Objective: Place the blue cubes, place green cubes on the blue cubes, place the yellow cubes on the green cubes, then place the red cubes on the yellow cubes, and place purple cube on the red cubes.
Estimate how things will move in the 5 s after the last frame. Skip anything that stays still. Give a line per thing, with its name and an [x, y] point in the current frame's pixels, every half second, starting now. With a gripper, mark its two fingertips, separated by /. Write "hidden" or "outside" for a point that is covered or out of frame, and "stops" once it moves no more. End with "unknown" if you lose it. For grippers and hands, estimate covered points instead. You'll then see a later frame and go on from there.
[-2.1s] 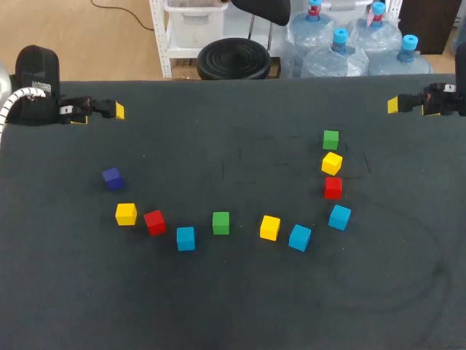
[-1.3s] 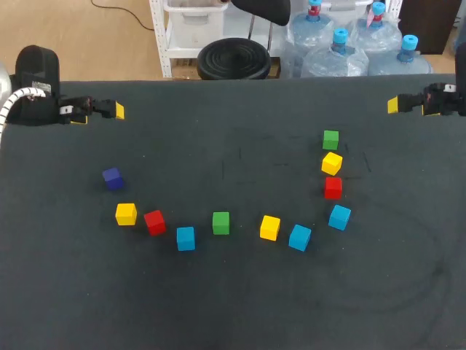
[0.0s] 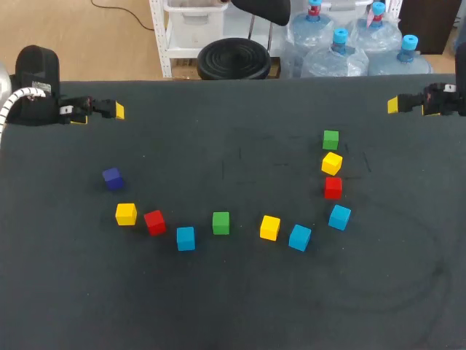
robot's right gripper: [391, 109]/[423, 112] [391, 109]/[423, 112] [391, 109]/[423, 112] [391, 109]/[423, 112] [391, 109]/[423, 112] [391, 109]/[423, 112] [391, 109]/[423, 112] [384, 113]/[416, 113] [362, 140]/[390, 130] [361, 174]/[380, 153] [349, 208]/[358, 180]

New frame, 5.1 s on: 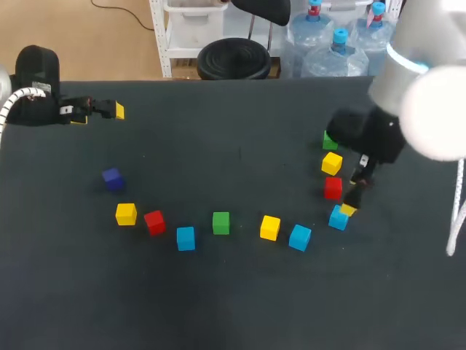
light blue cube: [339, 217] [339, 217] [339, 217] [339, 208] [331, 185] [315, 169] [300, 162] [288, 163] [285, 166] [284, 168] [282, 169]
robot's right gripper: [347, 212]/[356, 184] [336, 223]/[347, 198] [337, 222]/[342, 207] [338, 217]/[341, 207] [330, 185]/[331, 173] [316, 177]/[314, 164] [304, 159]/[302, 148] [287, 166]/[285, 157] [285, 172]/[282, 163] [284, 177]/[282, 169] [283, 172]/[281, 164]

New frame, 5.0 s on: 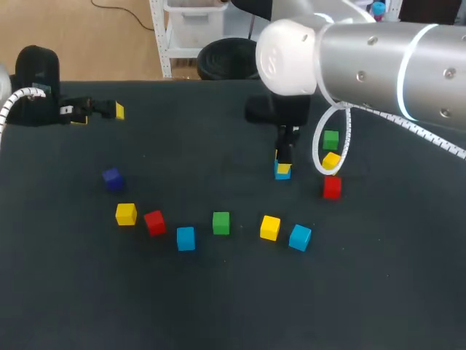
light blue cube: [300, 238] [300, 238] [300, 238] [300, 238] [300, 238] [300, 238] [300, 238] [300, 237] [300, 234] [299, 231] [298, 223]
robot's right gripper: [283, 172]/[281, 164] [283, 175]/[282, 164] [284, 155]/[287, 133] [297, 156]/[307, 138] [299, 203]/[307, 179] [307, 228]/[319, 201] [304, 246]/[315, 213] [303, 250]/[314, 218] [301, 241]/[306, 226] [300, 239]/[303, 228] [301, 225]/[303, 213]

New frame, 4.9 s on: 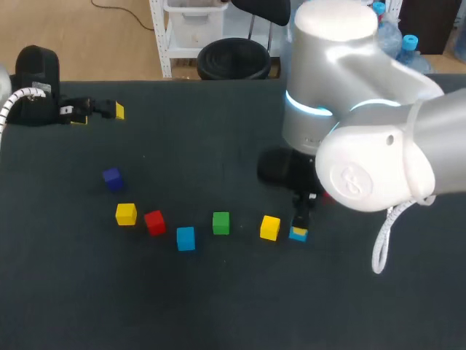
light blue cube: [299, 229] [294, 197] [284, 191] [271, 179] [265, 172] [264, 169] [262, 167] [261, 166] [261, 165] [261, 166] [263, 170]
robot's right gripper: [301, 233]/[303, 221] [299, 194]/[297, 182] [290, 198]/[287, 186] [275, 179]/[273, 167] [266, 175]/[265, 164] [267, 171]/[266, 161] [264, 169]/[263, 160] [262, 166]/[262, 157] [264, 166]/[263, 157] [262, 168]/[262, 159] [265, 171]/[265, 162]

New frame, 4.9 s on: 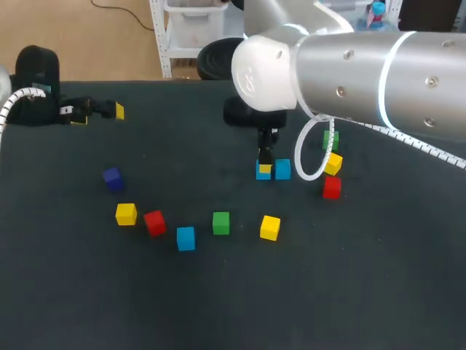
robot's right gripper: [265, 171]/[265, 162] [264, 170]/[264, 162] [264, 171]/[264, 162] [264, 170]/[264, 161] [264, 170]/[264, 161] [264, 170]/[264, 162] [264, 176]/[264, 153] [262, 155]/[264, 130] [312, 108]/[319, 85] [370, 130]/[388, 112] [367, 135]/[394, 122]

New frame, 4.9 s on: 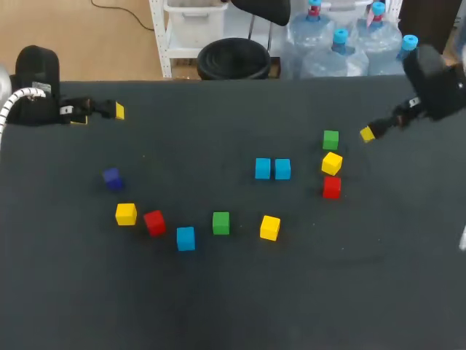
robot's left gripper: [85, 119]/[120, 115] [85, 119]/[120, 115] [85, 119]/[120, 115] [85, 119]/[120, 115] [85, 119]/[120, 115] [91, 118]/[114, 115] [102, 117]/[103, 117] [90, 118]/[115, 116] [91, 111]/[121, 131] [115, 148]/[129, 185] [76, 61]/[102, 79]
robot's right gripper: [366, 137]/[392, 124] [371, 138]/[401, 122] stops

